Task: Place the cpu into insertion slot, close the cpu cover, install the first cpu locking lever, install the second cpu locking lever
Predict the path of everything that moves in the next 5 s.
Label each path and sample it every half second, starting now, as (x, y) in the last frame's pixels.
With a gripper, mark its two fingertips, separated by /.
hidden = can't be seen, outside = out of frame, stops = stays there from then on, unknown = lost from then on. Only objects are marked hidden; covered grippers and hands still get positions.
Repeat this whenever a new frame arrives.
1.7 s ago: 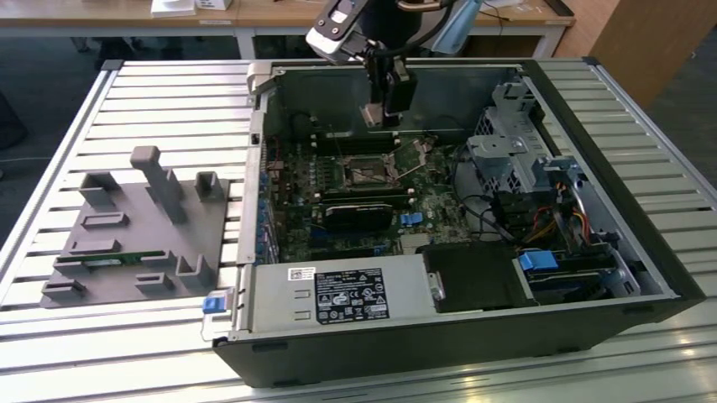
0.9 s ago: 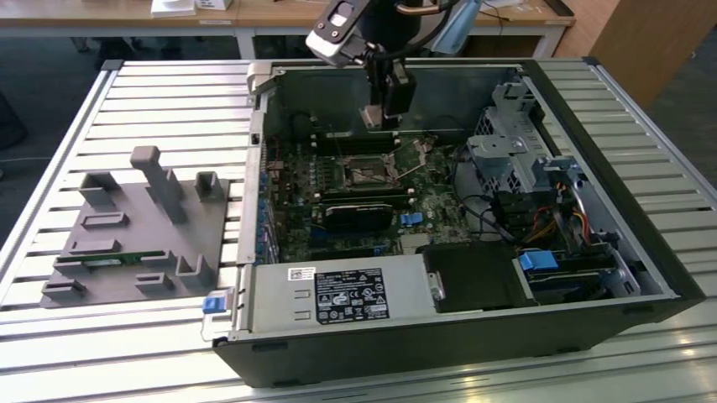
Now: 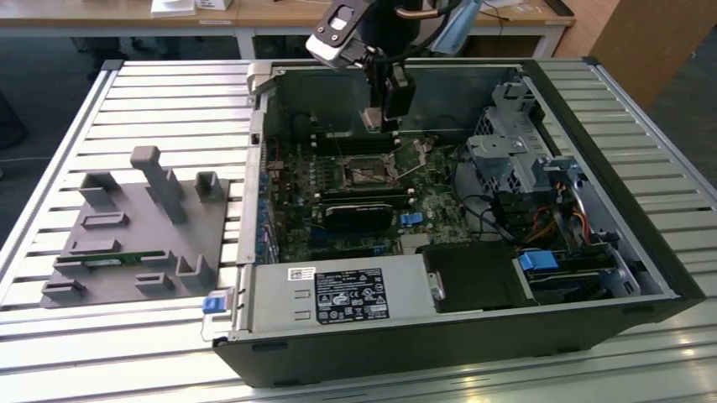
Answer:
square silver CPU chip: (376, 118) (376, 119) (376, 120) (376, 122) (376, 123) (376, 125) (376, 126) (375, 128) (375, 129) stops
gripper: (387, 138)/(378, 117) (387, 139)/(378, 118) (386, 140)/(378, 120) (386, 141)/(377, 121) (386, 142)/(377, 122) (386, 143)/(377, 123) (386, 145)/(377, 124) (386, 146)/(377, 126) (385, 147)/(377, 127) stops

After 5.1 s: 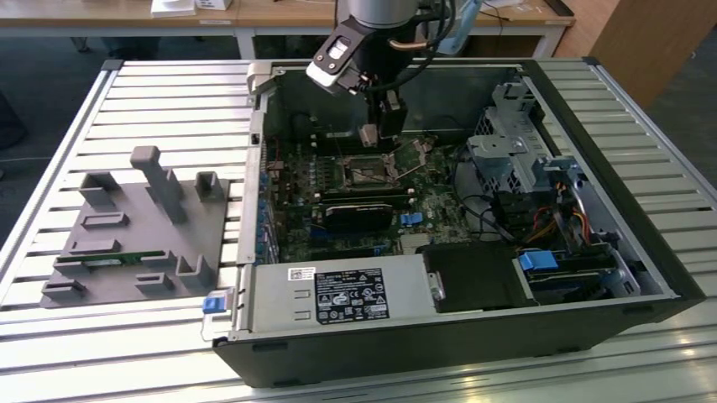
square silver CPU chip: (374, 134) (373, 137) (373, 140) (372, 142) (371, 144) (371, 146) (370, 148) (370, 148) (370, 150) stops
gripper: (383, 153)/(375, 133) (381, 157)/(375, 137) (380, 158)/(375, 137) (379, 161)/(375, 140) (379, 164)/(374, 143) (378, 166)/(373, 146) (377, 167)/(373, 147) stops

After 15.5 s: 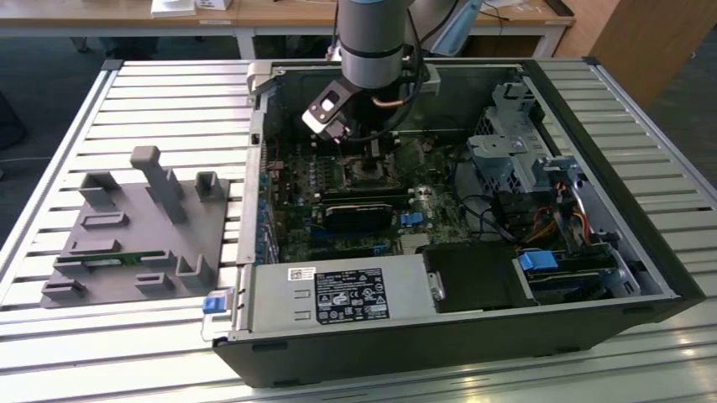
gripper: (369, 174)/(369, 173) (369, 173)/(369, 173) (369, 173)/(369, 173) (369, 172)/(369, 172) (369, 170)/(369, 170) (369, 169)/(369, 169) (369, 168)/(369, 167) (369, 167)/(369, 167) (374, 167)/(374, 167) (374, 162)/(374, 162) (374, 156)/(374, 156)

